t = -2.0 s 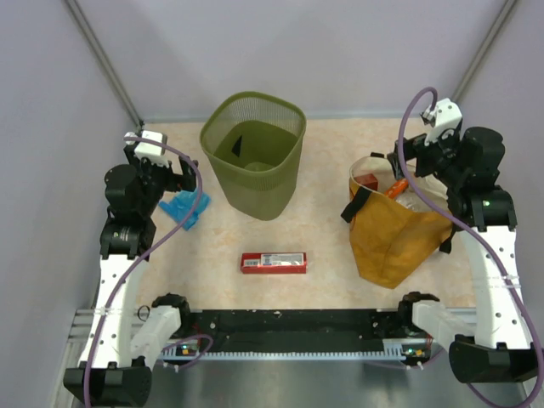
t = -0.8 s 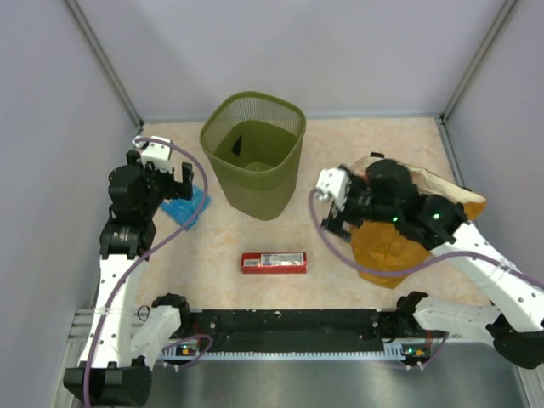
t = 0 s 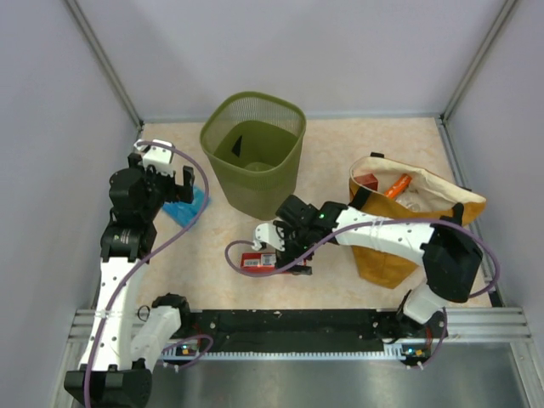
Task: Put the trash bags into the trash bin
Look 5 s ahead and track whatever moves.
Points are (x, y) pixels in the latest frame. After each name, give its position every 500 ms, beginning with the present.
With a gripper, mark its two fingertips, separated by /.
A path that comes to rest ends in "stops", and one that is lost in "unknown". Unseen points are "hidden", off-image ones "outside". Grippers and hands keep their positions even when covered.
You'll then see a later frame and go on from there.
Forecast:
red rectangular box: (274, 263) (274, 263) (294, 253) (321, 223) (330, 184) (338, 156) (349, 149) (352, 149) stops
green mesh trash bin: (253, 154) (253, 154) (253, 154) (253, 154) (250, 132) (249, 117) stops
robot's left gripper: (160, 168)/(193, 176) (162, 170)/(195, 178) (161, 170)/(194, 178) (162, 170)/(194, 179) (162, 170)/(194, 179) (162, 170)/(194, 180) (164, 170)/(196, 181) (166, 173)/(196, 187) (169, 201)/(193, 213) (170, 214)/(195, 217) (179, 216)/(191, 215)
robot's right gripper: (294, 273)/(292, 245) (288, 275)/(286, 253) (307, 252)/(307, 248) (336, 227)/(338, 223) (345, 183)/(348, 179) (352, 161)/(355, 158) (354, 157)/(363, 152) (347, 166)/(368, 153) (346, 149)/(372, 133) (339, 170)/(363, 154) (339, 177)/(362, 160)

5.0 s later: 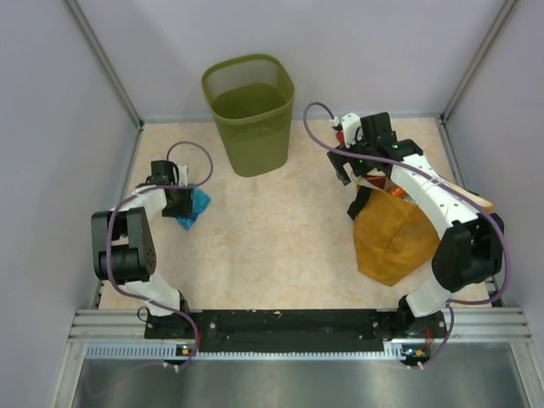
blue trash bag roll: (191, 208) (200, 208) (217, 210) (256, 207) (281, 212) (281, 212) (280, 213) (280, 216) (279, 216) (279, 214) (277, 212)
single blue trash bag: (191, 208) (200, 208) (217, 210) (256, 207) (281, 212) (281, 212) (280, 213) (280, 216) (279, 216) (279, 214) (277, 212)
robot's left gripper: (179, 216)/(191, 215) (193, 216)/(196, 217) (212, 217)/(215, 218) (251, 213)/(252, 215) (274, 215)/(275, 217) (270, 214)/(275, 219) (259, 204)/(270, 213) (274, 207)/(284, 217) (277, 203)/(285, 211) (276, 211)/(280, 214) (275, 207)/(275, 207)
robot's right gripper: (339, 177)/(362, 160) (338, 180)/(361, 162) (334, 187)/(356, 168) (336, 198)/(357, 177) (340, 205)/(360, 182) (339, 208)/(359, 185) (338, 208)/(357, 185) (339, 208)/(359, 185) (344, 207)/(365, 183) (344, 209)/(365, 185) (336, 208)/(355, 183)

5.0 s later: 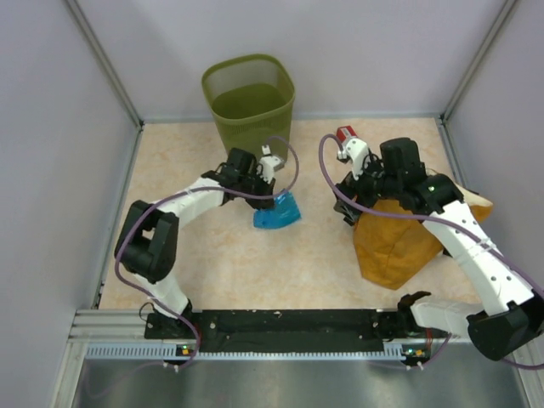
mustard yellow tote bag: (411, 220) (400, 219) (403, 218) (404, 218) (405, 218) (433, 208) stops
blue trash bag roll: (277, 212) (267, 199) (264, 204) (255, 201) (248, 189) (249, 190) (261, 187) (270, 199) (271, 206) (277, 223) (280, 236)
single blue trash bag: (277, 212) (265, 201) (262, 207) (254, 204) (247, 193) (247, 194) (260, 191) (270, 205) (272, 212) (280, 226) (287, 238)
robot's left gripper: (275, 206)/(275, 206) (277, 195)/(277, 195) (276, 193)/(276, 193) (267, 186)/(267, 186) (259, 178)/(259, 178) (259, 177)/(259, 177) (269, 181)/(269, 181) (279, 189)/(279, 189) (277, 193)/(277, 193) (270, 208)/(270, 208) (241, 203)/(249, 209)
robot's right gripper: (335, 207)/(353, 183) (312, 200)/(327, 178) (334, 182)/(355, 158) (326, 232)/(335, 203) (342, 254)/(349, 230) (361, 238)/(372, 215) (304, 202)/(310, 175) (286, 212)/(287, 182) (278, 212)/(278, 211) (299, 229)/(299, 229) (302, 241)/(302, 241)

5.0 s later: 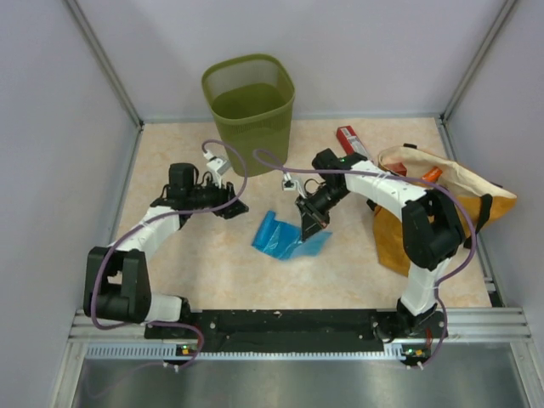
blue trash bag roll: (280, 236) (282, 223) (268, 213) (248, 210) (243, 212) (244, 213) (244, 213) (244, 213) (248, 202) (249, 204) (250, 207)
single blue trash bag: (287, 238) (291, 220) (286, 206) (286, 205) (299, 230) (303, 235) (304, 236) (310, 242) (315, 245) stops
robot's left gripper: (240, 202)/(249, 209) (236, 194)/(247, 205) (243, 193)/(255, 204) (234, 194)/(248, 205) (231, 199)/(244, 209) (236, 199)/(248, 209) (238, 205)/(248, 212) (246, 209)/(246, 209) (254, 201)/(254, 201) (257, 206)/(257, 206) (257, 208)/(257, 208)
robot's right gripper: (302, 241)/(302, 240) (299, 212)/(299, 212) (305, 193)/(305, 193) (332, 194)/(332, 193) (348, 234)/(348, 234) (356, 241)/(356, 240) (361, 243)/(361, 242) (357, 251)/(365, 236) (327, 226)/(335, 206) (296, 220)/(298, 197) (282, 219)/(282, 208)

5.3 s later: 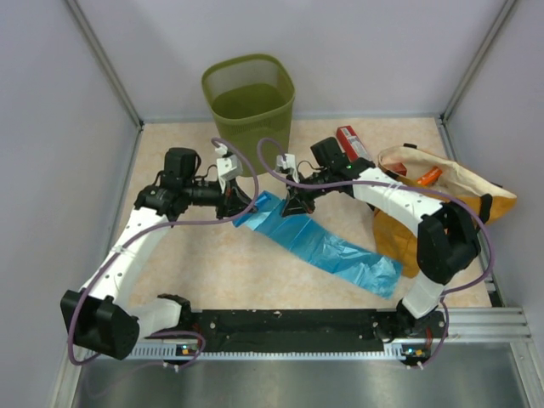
blue trash bag roll: (251, 209) (252, 208) (252, 203) (250, 200) (257, 208) (261, 211) (260, 206) (255, 198) (250, 199) (242, 206) (221, 188)
single blue trash bag: (318, 247) (318, 248) (314, 249) (310, 248) (314, 251) (316, 252) (316, 253) (314, 252) (313, 253) (312, 260) (304, 287)
robot's left gripper: (257, 208)/(257, 208) (255, 203)/(255, 203) (258, 197)/(258, 197) (252, 193)/(252, 193) (263, 205)/(263, 205) (267, 210)/(267, 210) (266, 203)/(266, 203) (261, 192)/(261, 192) (253, 193)/(253, 193) (246, 204)/(246, 204) (223, 183)/(223, 183)
robot's right gripper: (281, 216)/(281, 215) (285, 227)/(285, 227) (283, 228)/(283, 228) (281, 229)/(281, 229) (278, 232)/(280, 215) (274, 226)/(272, 211) (270, 226)/(270, 226) (265, 227)/(265, 227) (260, 233)/(260, 232) (256, 243)/(256, 242) (257, 298)/(257, 298)

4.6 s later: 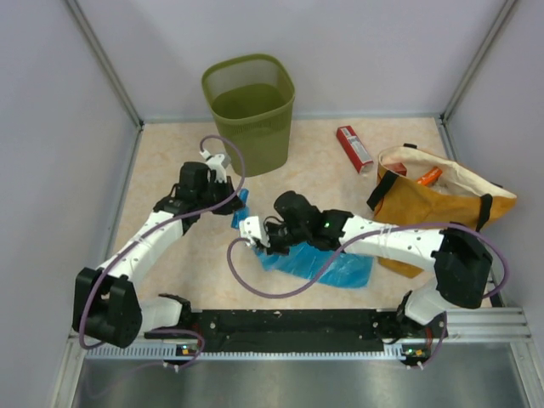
blue trash bag roll: (240, 208) (212, 191) (179, 201) (157, 211) (152, 215) stops
single blue trash bag: (312, 262) (305, 281) (307, 255) (309, 241) (306, 239) (297, 235) (291, 233) stops
robot's left gripper: (243, 204)/(243, 204) (219, 183)/(219, 183) (178, 189)/(178, 189) (158, 206)/(162, 206) (151, 202)/(176, 207) (170, 192)/(192, 203) (200, 202)/(215, 226) (265, 233)/(264, 262) (324, 252)/(318, 277) (335, 270)/(329, 290) (333, 269)/(333, 269)
robot's right gripper: (255, 252)/(255, 252) (257, 289)/(257, 289) (270, 226)/(270, 225) (272, 204)/(272, 203) (266, 202)/(266, 202) (256, 195)/(256, 194) (256, 211)/(265, 191) (312, 207)/(324, 189) (339, 218)/(351, 203) (339, 220)/(351, 206) (340, 222)/(351, 208)

